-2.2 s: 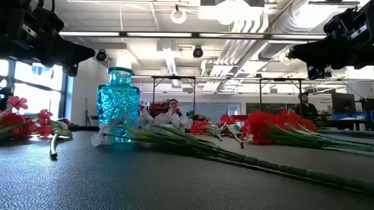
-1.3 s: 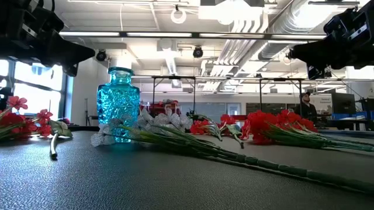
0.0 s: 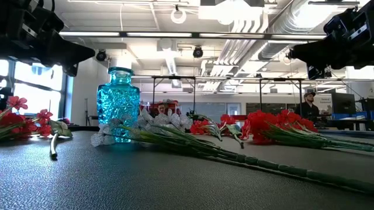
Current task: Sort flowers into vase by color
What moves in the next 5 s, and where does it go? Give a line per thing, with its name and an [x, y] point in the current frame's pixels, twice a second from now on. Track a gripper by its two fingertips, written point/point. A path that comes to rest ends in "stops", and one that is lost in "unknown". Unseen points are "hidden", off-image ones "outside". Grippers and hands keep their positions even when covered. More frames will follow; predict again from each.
left gripper: [95, 52]/[93, 54] [98, 37]/[97, 40] [98, 34]/[96, 37] [98, 37]/[97, 40] [98, 47]/[97, 50] [98, 44]/[97, 47] stops
right gripper: [289, 53]/[290, 56] [289, 53]/[290, 56] [294, 48]/[296, 51] [309, 39]/[313, 41] [288, 79]/[296, 80] [302, 124]/[323, 122] [308, 124]/[322, 123] [313, 124]/[320, 124] [314, 124]/[320, 124] [314, 124]/[320, 124] [310, 135]/[321, 135]

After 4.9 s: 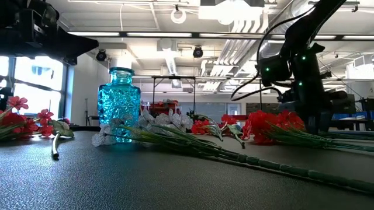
red flower bunch: [309, 127] [305, 123] [300, 127] [300, 127] [293, 123] [271, 106] [215, 30] [174, 17] [194, 11] [192, 71] [192, 113]
right gripper: [311, 137]/[323, 137] [299, 115]/[304, 115] [264, 73]/[269, 75] [284, 122]/[293, 122] [279, 128]/[287, 128] [271, 105]/[275, 106] [222, 21]/[224, 24] [216, 18]/[219, 20] [194, 8]/[197, 11] [170, 25]/[172, 28] [190, 79]/[196, 84]

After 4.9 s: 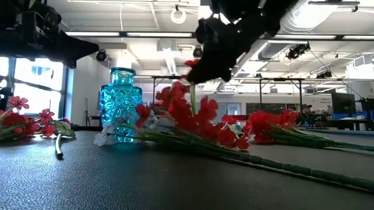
red flower bunch: [191, 112] [193, 117] [194, 118] [166, 112] [152, 71] [157, 114] [159, 119] [160, 110] [161, 100] [150, 62] [139, 23]
small red flower sprig: [213, 127] [213, 127] [213, 127] [214, 128] [226, 128] stops
white tulip: [236, 132] [236, 132] [235, 132] [235, 132] [245, 132] stops
right gripper: [187, 78]/[191, 82] [200, 85]/[216, 89] [199, 122]/[209, 124] [191, 126]/[196, 127] [193, 59]/[196, 61] [190, 57]/[193, 60] [184, 75]/[188, 77] [178, 92]/[182, 95] [172, 110]/[176, 112] [156, 67]/[160, 69] [141, 25]/[144, 27]

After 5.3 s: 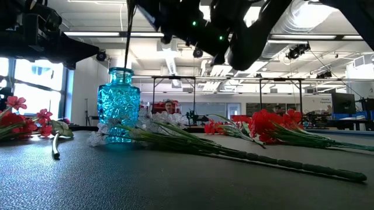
red flower bunch: [132, 0] [135, 15] [139, 30] [140, 36] stops
dense red flower bunch: [292, 132] [292, 132] [292, 132] [292, 132] [292, 132] [292, 132] [293, 132] [302, 131] stops
small red flower sprig: [228, 128] [228, 128] [228, 128] [228, 128] [228, 128] [228, 128] [228, 128] [220, 128] [214, 128] stops
white tulip: [247, 132] [247, 132] [247, 132] [247, 132] [247, 132] [247, 132] [253, 133] [250, 109] hidden hidden hidden
left gripper: [100, 49]/[99, 52] [100, 49]/[99, 52] [100, 49]/[99, 52] [99, 50]/[98, 53] [99, 52]/[98, 55] [98, 52]/[97, 55] [98, 49]/[97, 52] [95, 45]/[94, 49] [93, 44]/[92, 47] [92, 47]/[91, 50] [92, 47]/[91, 51]
right gripper: [131, 0]/[134, 1] [160, 14]/[166, 23] [188, 28]/[198, 44] [212, 57]/[225, 73] [231, 97]/[250, 106] [246, 130]/[268, 134] [245, 134]/[261, 136] [238, 105]/[246, 107] outside outside outside

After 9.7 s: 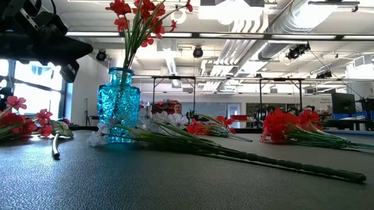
dense red flower bunch: [303, 132] [303, 132] [303, 132] [303, 132] [303, 132] [303, 132] [303, 132] [298, 132] [291, 131] stops
white tulip: hidden [298, 121] [266, 137] [266, 137] [266, 137] [266, 137] [264, 137] [250, 131] [234, 123] [253, 87] [273, 51]
clear glass vase: hidden hidden hidden hidden hidden hidden hidden hidden [369, 90] [350, 92] [331, 93]
left gripper: [92, 47]/[91, 51] [92, 47]/[91, 51] [92, 40]/[91, 44] [77, 13]/[76, 16] outside outside [113, 23]/[112, 27] [117, 20]/[115, 25] [122, 17]/[120, 22] outside outside
right gripper: outside outside outside outside outside outside outside outside [339, 93]/[352, 96] [322, 76]/[330, 79] [305, 58]/[307, 62]

